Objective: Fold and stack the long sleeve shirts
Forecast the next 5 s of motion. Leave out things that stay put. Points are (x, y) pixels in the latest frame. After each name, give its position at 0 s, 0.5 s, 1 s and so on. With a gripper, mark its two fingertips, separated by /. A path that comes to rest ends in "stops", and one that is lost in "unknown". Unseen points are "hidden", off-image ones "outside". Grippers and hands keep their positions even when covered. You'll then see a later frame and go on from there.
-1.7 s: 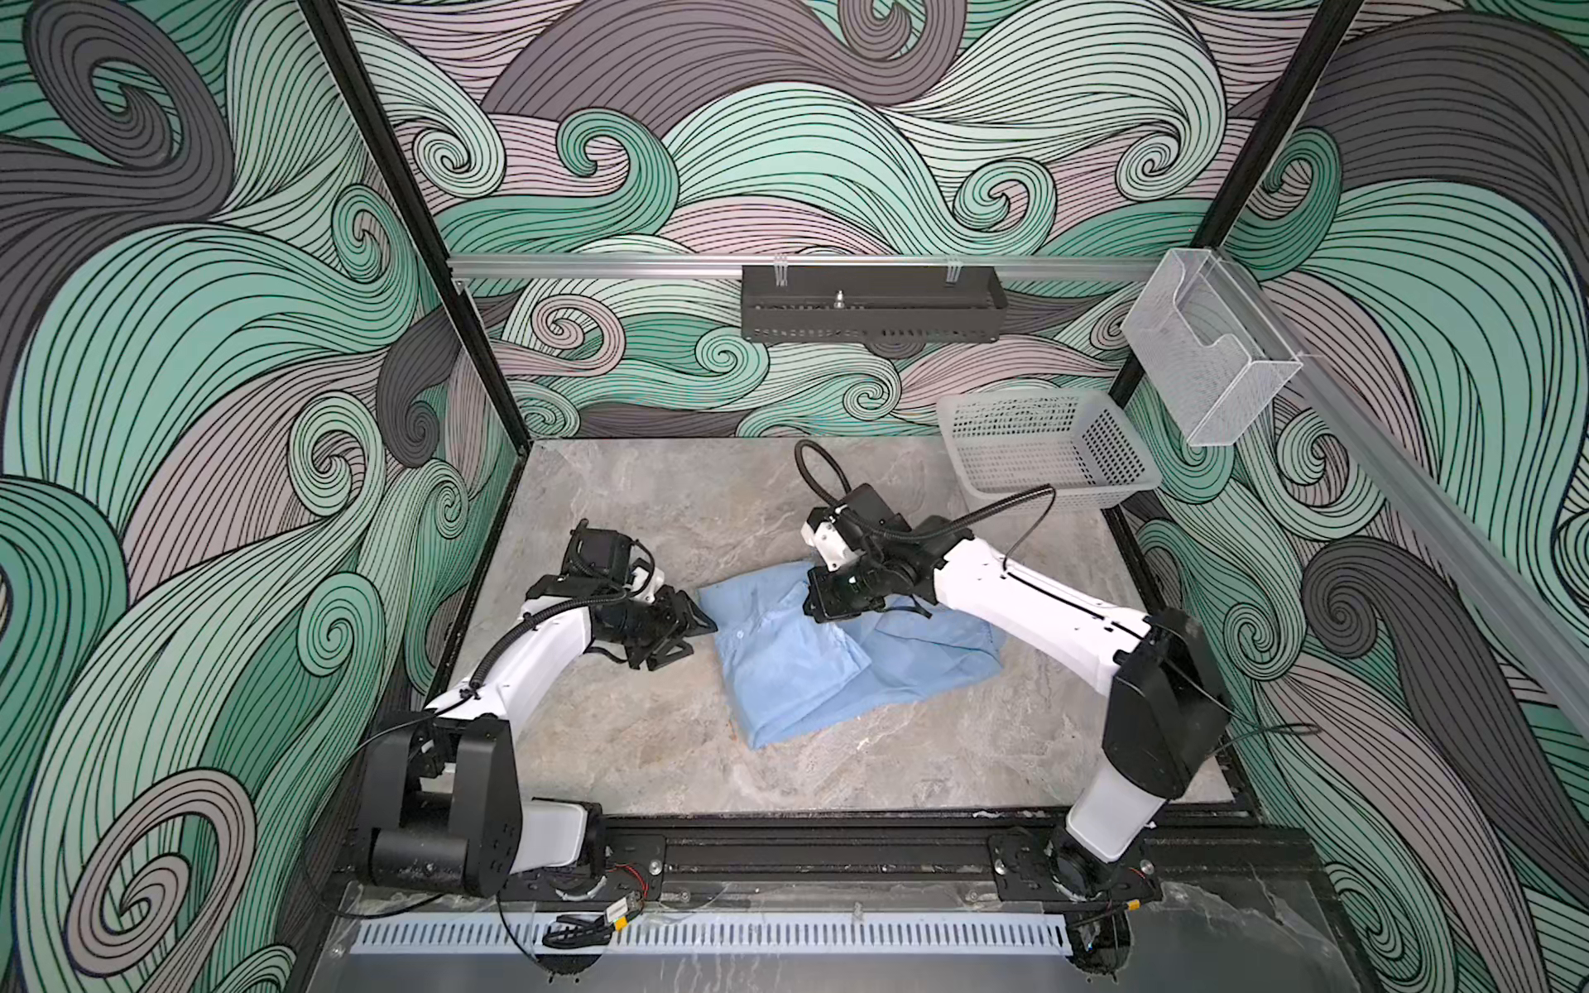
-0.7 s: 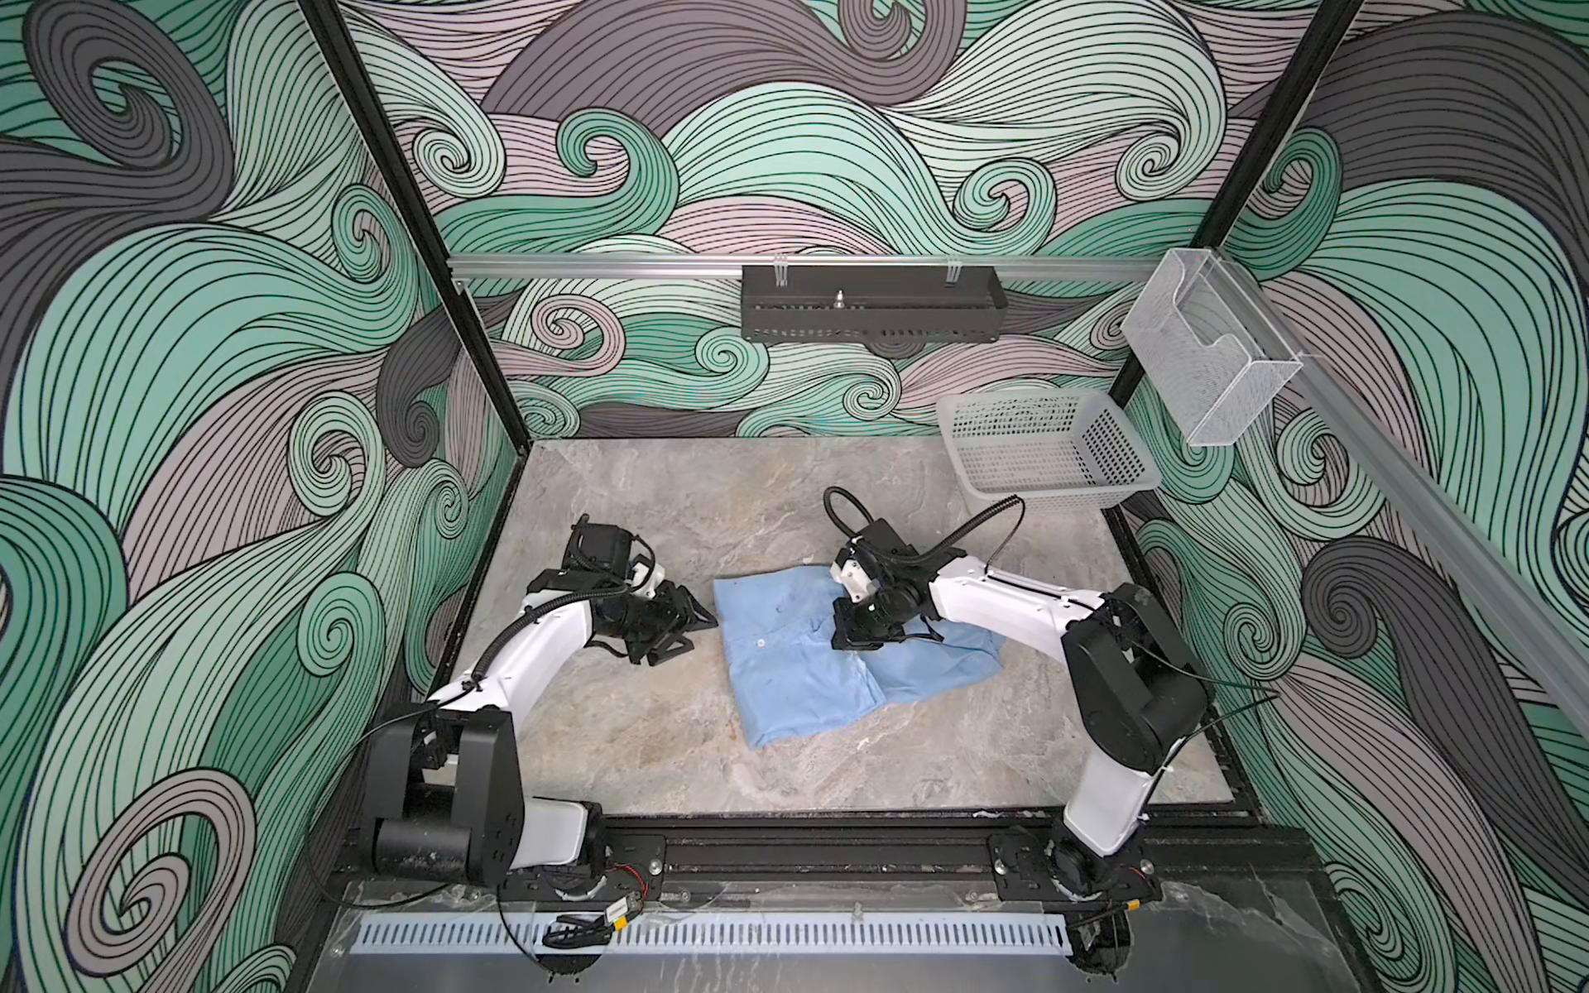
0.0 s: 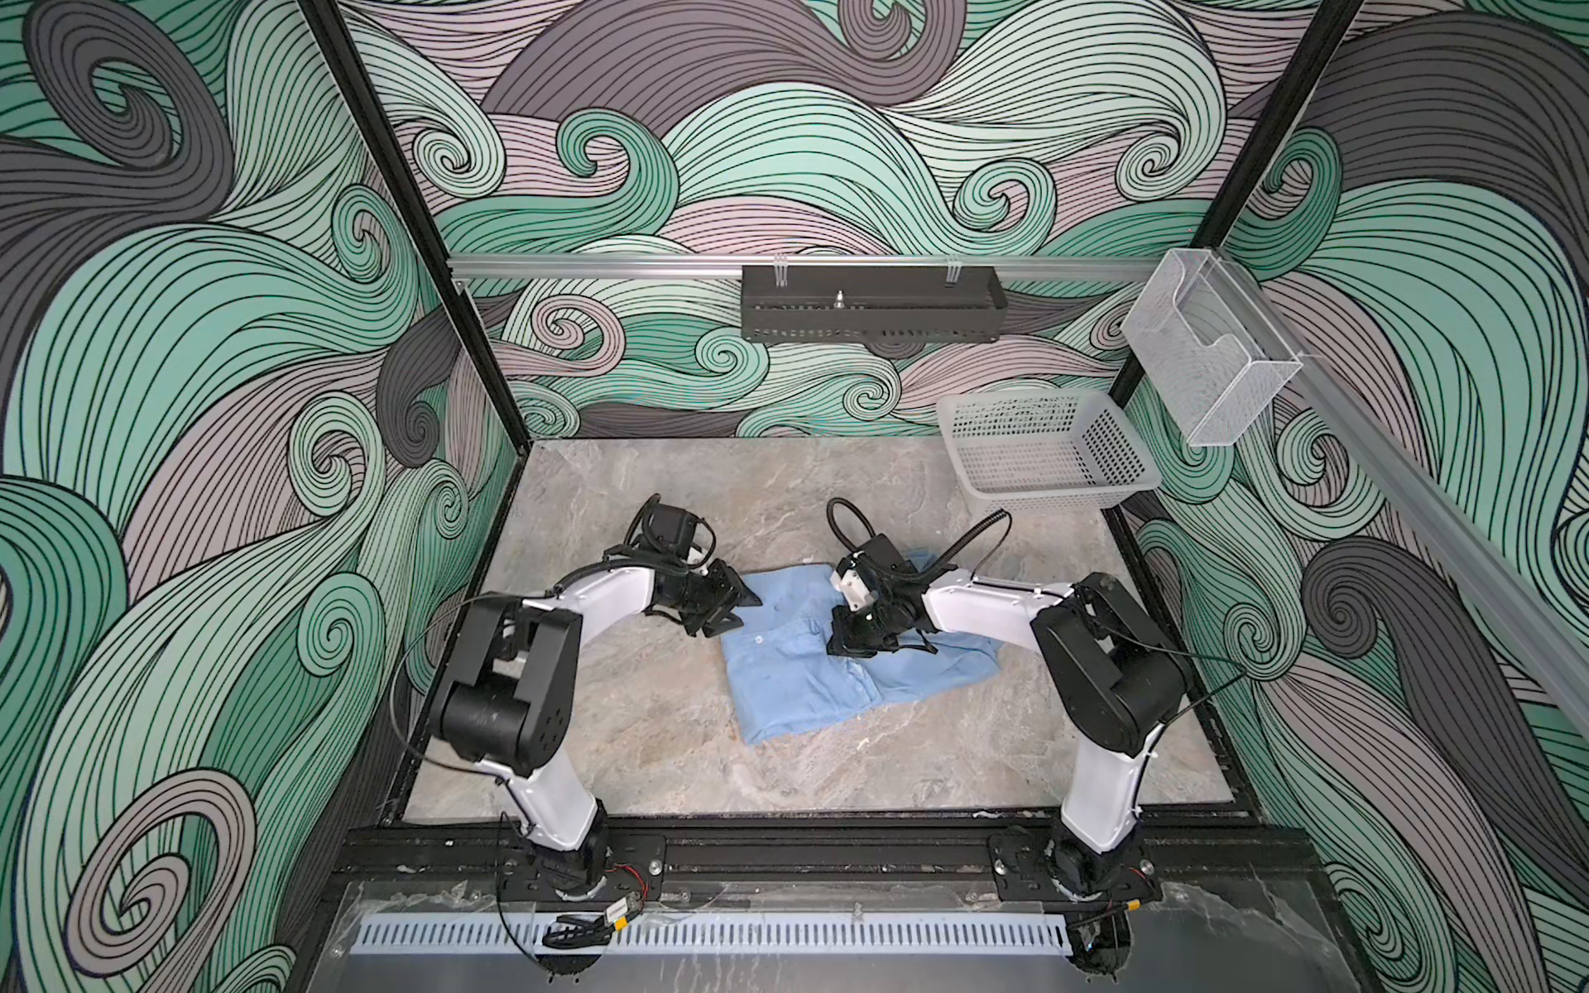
light blue shirt: (842, 648) (839, 647) (837, 646) (835, 645) (821, 649) stops
robot's left gripper: (743, 621)/(760, 602) (736, 612)/(755, 591) (756, 685)/(775, 669) (744, 723)/(761, 708) (696, 683)/(722, 664) (671, 654)/(702, 636) (681, 654)/(706, 640) (696, 654)/(714, 641) (704, 650)/(706, 649) (694, 655)/(695, 654) (704, 641)/(705, 640)
robot's right gripper: (829, 651)/(830, 651) (823, 651)/(828, 651) (827, 636)/(846, 637) (813, 645)/(825, 644) (795, 658)/(806, 657) (802, 625)/(818, 625) (809, 633)/(825, 633) (807, 644)/(817, 645) stops

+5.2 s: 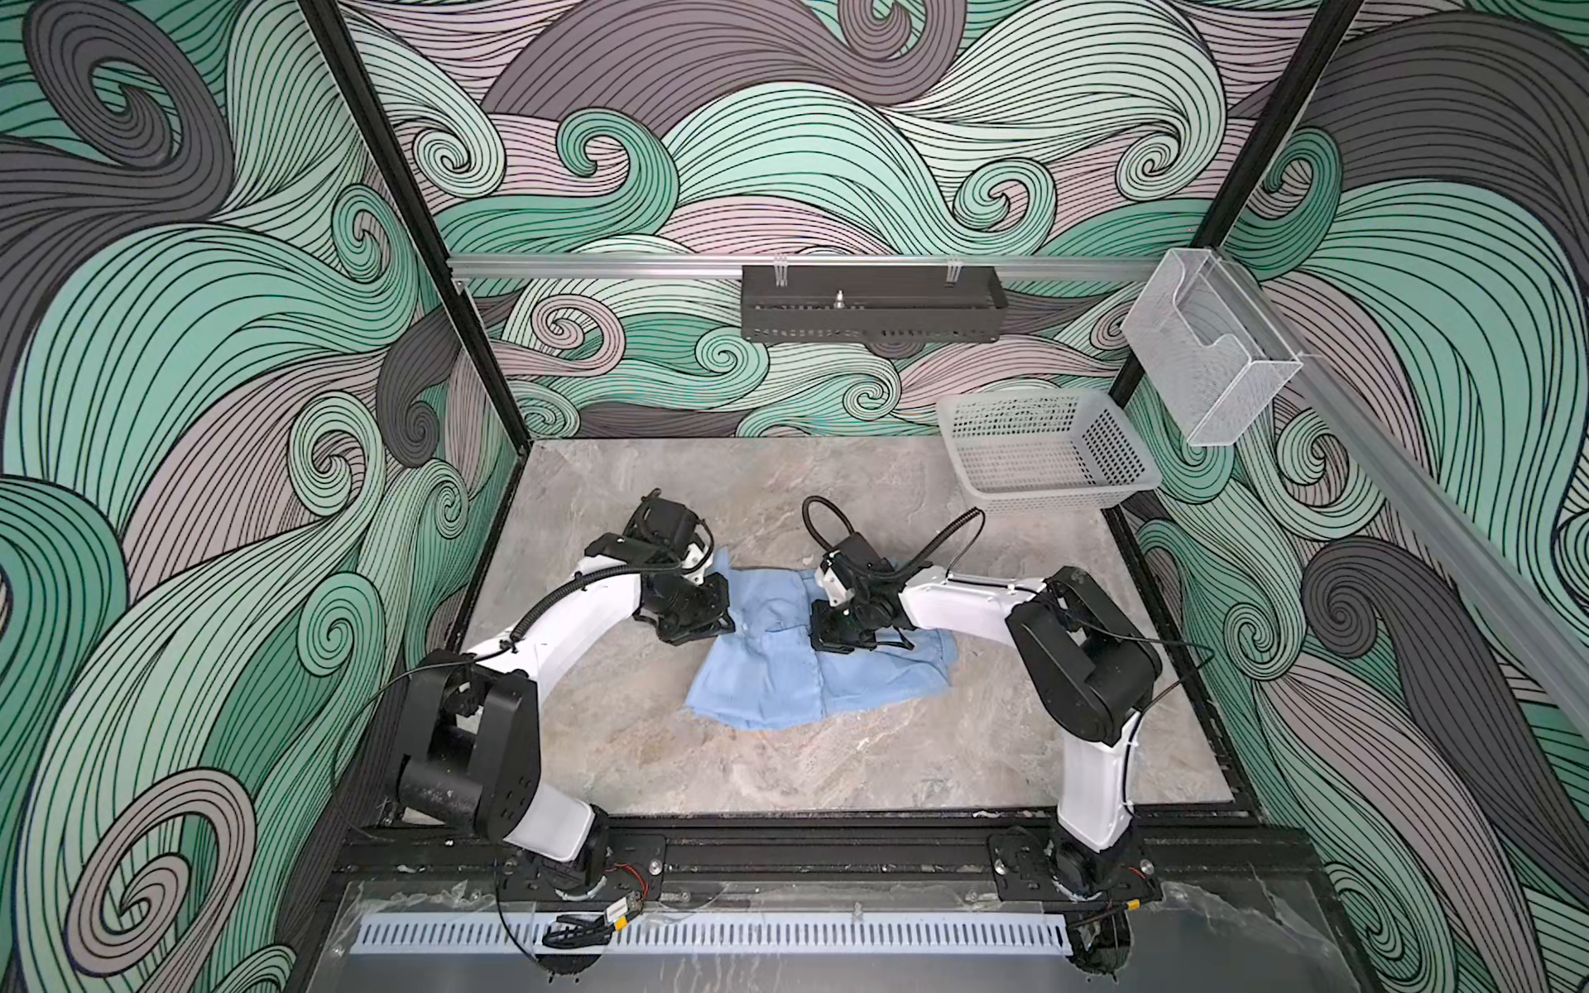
light blue shirt: (814, 648) (837, 648) (847, 643) (846, 639) (832, 638) (797, 640) (799, 640) (812, 640) (822, 639) stops
robot's left gripper: (732, 630)/(733, 630) (797, 627)/(798, 626) (799, 633)/(800, 632) (799, 634)/(800, 633) (778, 637)/(779, 637) (745, 642)/(746, 641) (752, 633)/(752, 633) (810, 616)/(811, 616) (856, 615)/(857, 615) stops
robot's right gripper: (810, 646)/(811, 646) (808, 645)/(809, 645) (829, 628)/(840, 630) (918, 605)/(928, 608) (907, 614)/(927, 619) (897, 618)/(908, 621) (875, 628)/(883, 629) (871, 633)/(878, 634) (871, 634)/(878, 635) (892, 622)/(909, 626) (892, 644)/(897, 646)

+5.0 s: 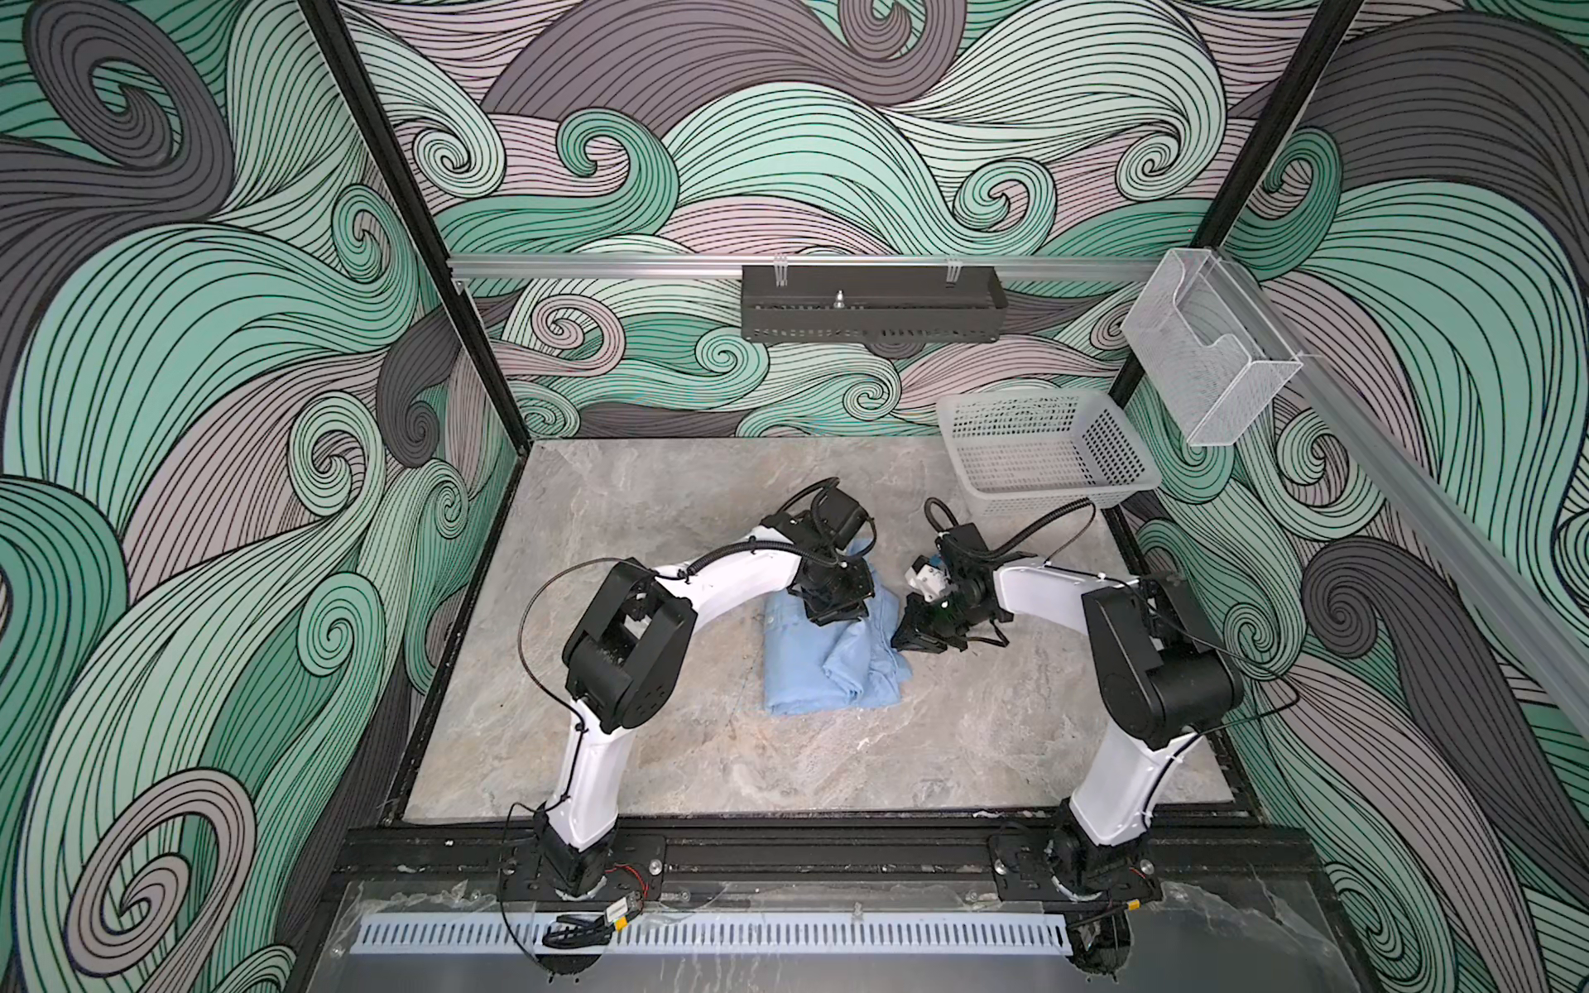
light blue shirt: (832, 643) (833, 643) (834, 641) (832, 636) (832, 640) (830, 638) (827, 638) (803, 626) (750, 606) (732, 601) (726, 599)
robot's left gripper: (865, 615)/(866, 614) (865, 620)/(873, 617) (850, 579)/(882, 565) (811, 603)/(838, 589) (806, 603)/(835, 587) (804, 619)/(833, 602) (813, 597)/(837, 580) (781, 597)/(797, 582) (702, 575)/(722, 552) (724, 564)/(767, 568) (729, 646)/(779, 678)
robot's right gripper: (892, 644)/(897, 646) (893, 644)/(900, 646) (897, 595)/(908, 598) (881, 657)/(889, 660) (869, 646)/(883, 649) (876, 700)/(887, 704) (880, 697)/(891, 700) (872, 677)/(882, 680) (807, 619)/(818, 621) (857, 578)/(900, 565) (878, 630)/(923, 622)

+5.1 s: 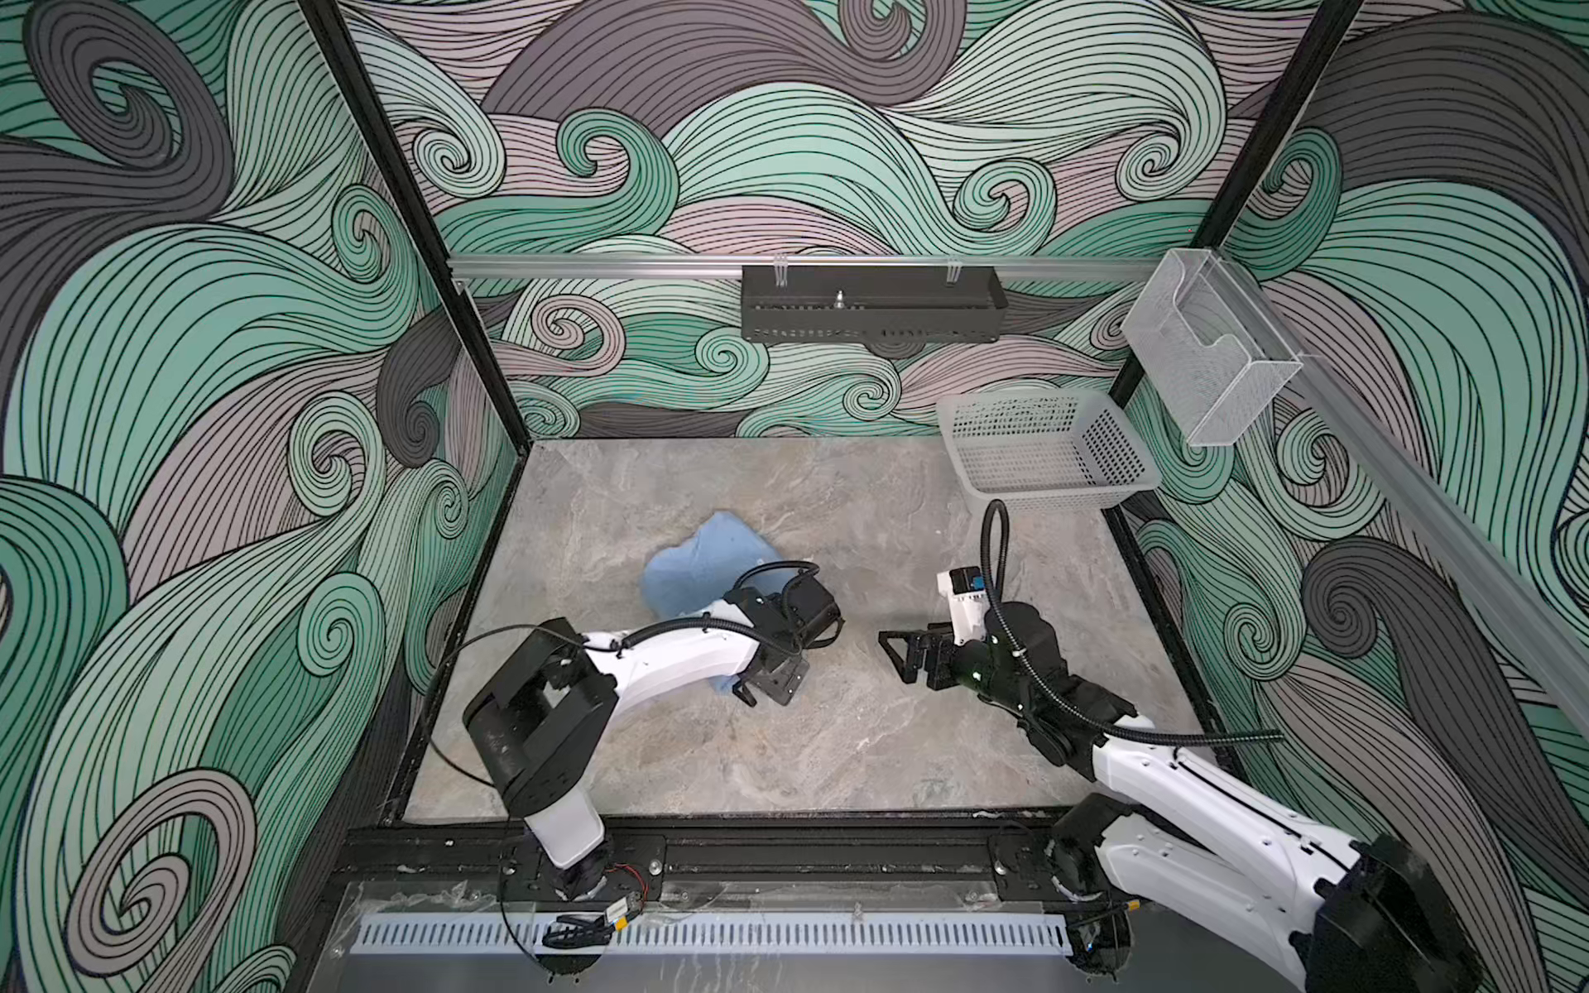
light blue shirt: (725, 598) (725, 598) (713, 586) (706, 582) (765, 611) (814, 632) (804, 621) (793, 616) (780, 625) (777, 632) (789, 638)
robot's left gripper: (727, 643)/(776, 676) (731, 619)/(771, 654) (738, 624)/(756, 640) (737, 624)/(738, 625) (799, 642)/(799, 642) (867, 610)/(868, 610) (788, 615)/(789, 615) (733, 656)/(734, 656) stops
robot's right gripper: (880, 636)/(926, 629) (888, 654)/(932, 648) (889, 651)/(931, 644) (895, 651)/(935, 643) (899, 651)/(941, 645) (932, 600)/(978, 597) (922, 613)/(968, 611) (865, 630)/(900, 646) (793, 626)/(818, 641) (775, 613)/(811, 619) (854, 619)/(900, 627)

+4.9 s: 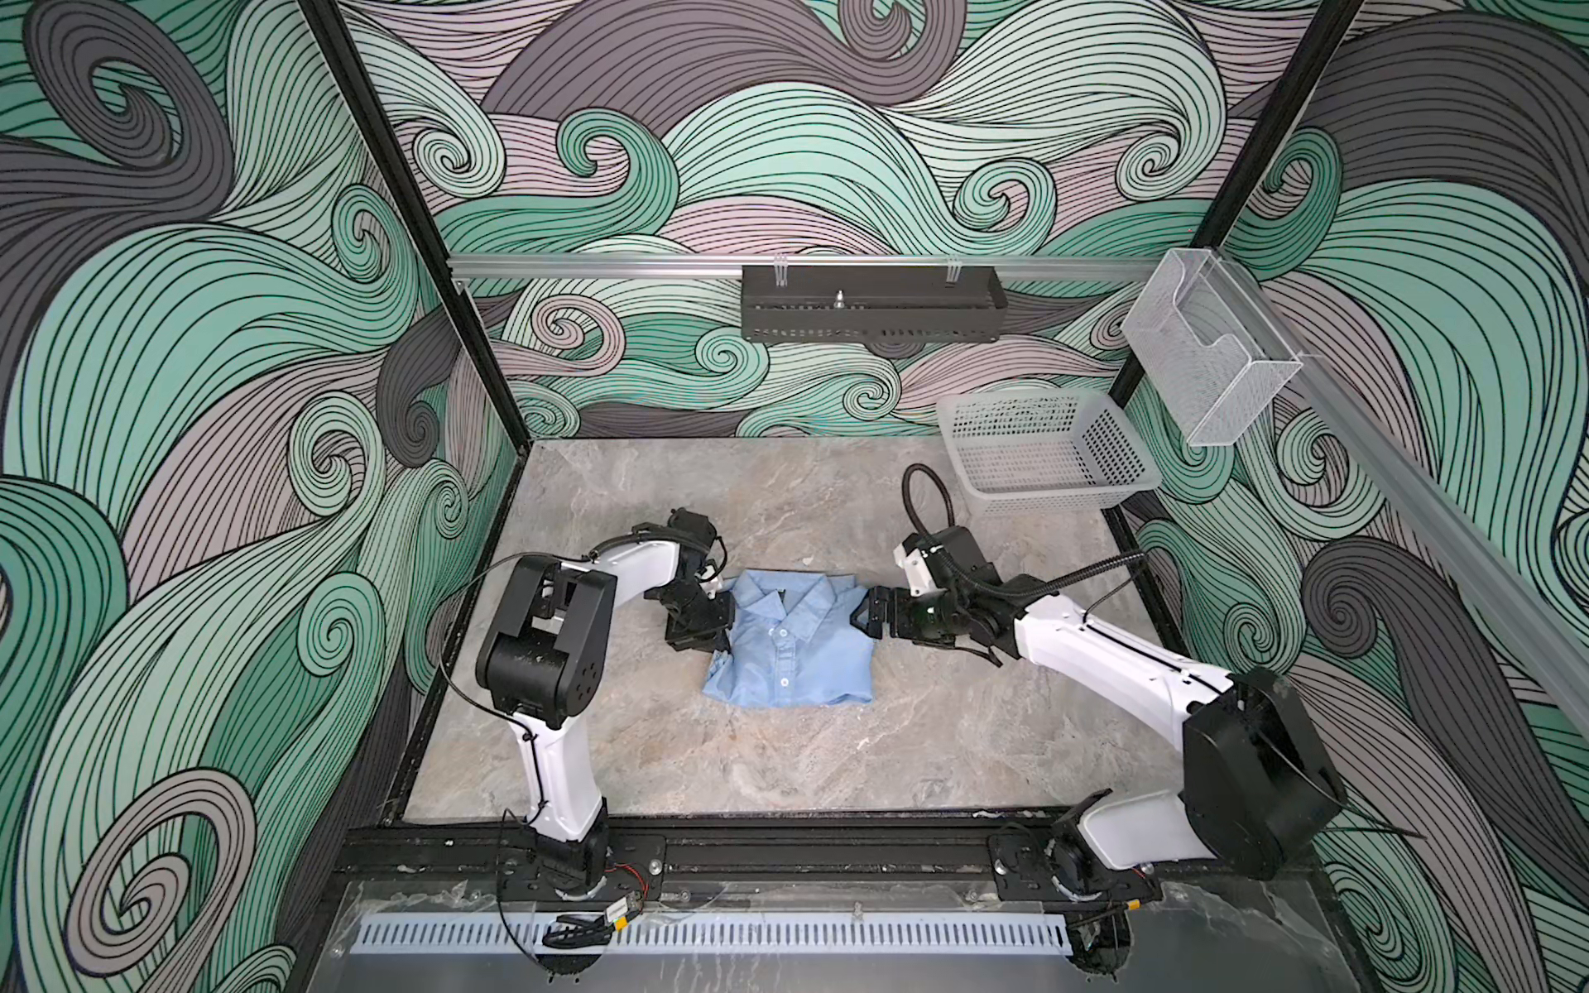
light blue shirt: (790, 638) (785, 638) (785, 638) (784, 637) (772, 628) stops
robot's left gripper: (726, 652)/(727, 652) (710, 616)/(739, 609) (705, 614)/(733, 608) (712, 613)/(713, 613) (690, 599)/(690, 599) (672, 612)/(685, 608) (680, 613)/(714, 601) (695, 652)/(723, 640) (693, 625)/(723, 618) (714, 608)/(764, 608) (716, 643)/(765, 648)
robot's right gripper: (851, 621)/(899, 629) (838, 617)/(845, 617) (831, 599)/(849, 597) (843, 595)/(843, 595) (832, 573)/(833, 573) (817, 574)/(835, 568) (816, 580)/(849, 567) (820, 623)/(835, 620) (811, 671)/(822, 670) (847, 610)/(883, 613) (881, 630)/(917, 635)

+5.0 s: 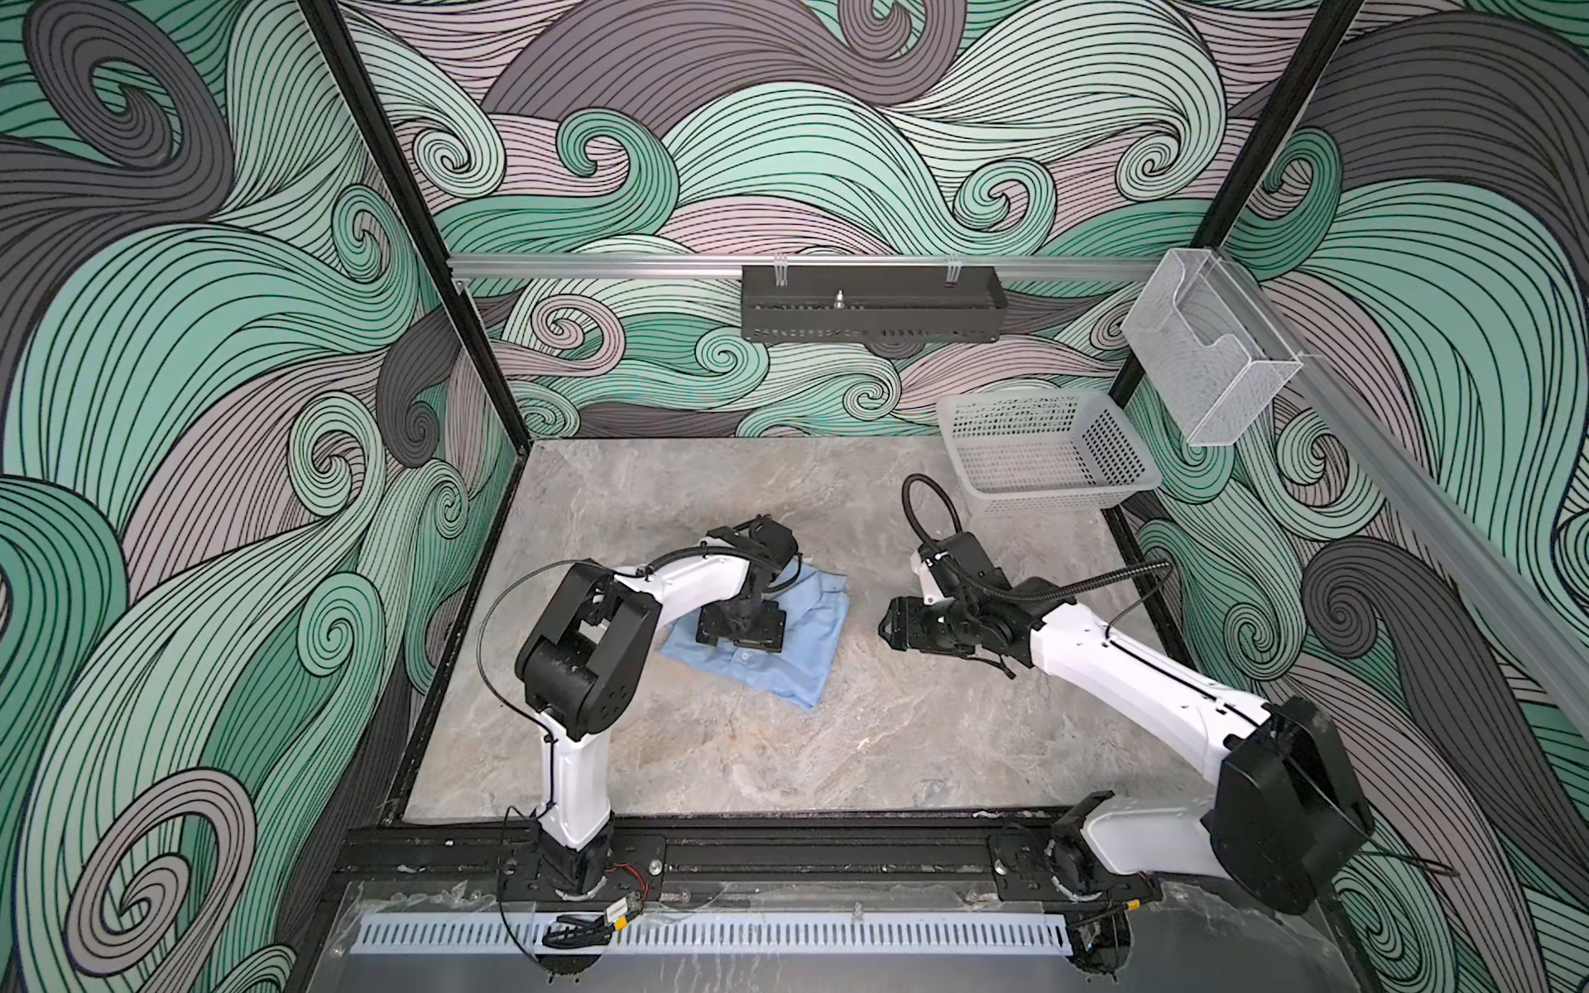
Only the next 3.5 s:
light blue shirt: (760, 628) (698, 556) (643, 494) (628, 487) stops
robot's left gripper: (716, 643)/(765, 648) (651, 575)/(695, 576) (598, 516)/(639, 517) (596, 507)/(638, 503) (556, 506)/(609, 488) (537, 599)/(587, 572) (544, 602)/(594, 581) (563, 587)/(621, 574)
robot's right gripper: (881, 630)/(917, 635) (899, 618)/(934, 625) (897, 621)/(931, 628) (898, 616)/(932, 624) (967, 589)/(1023, 588) (1005, 591)/(1067, 598) (995, 564)/(1056, 569) (993, 564)/(1053, 569)

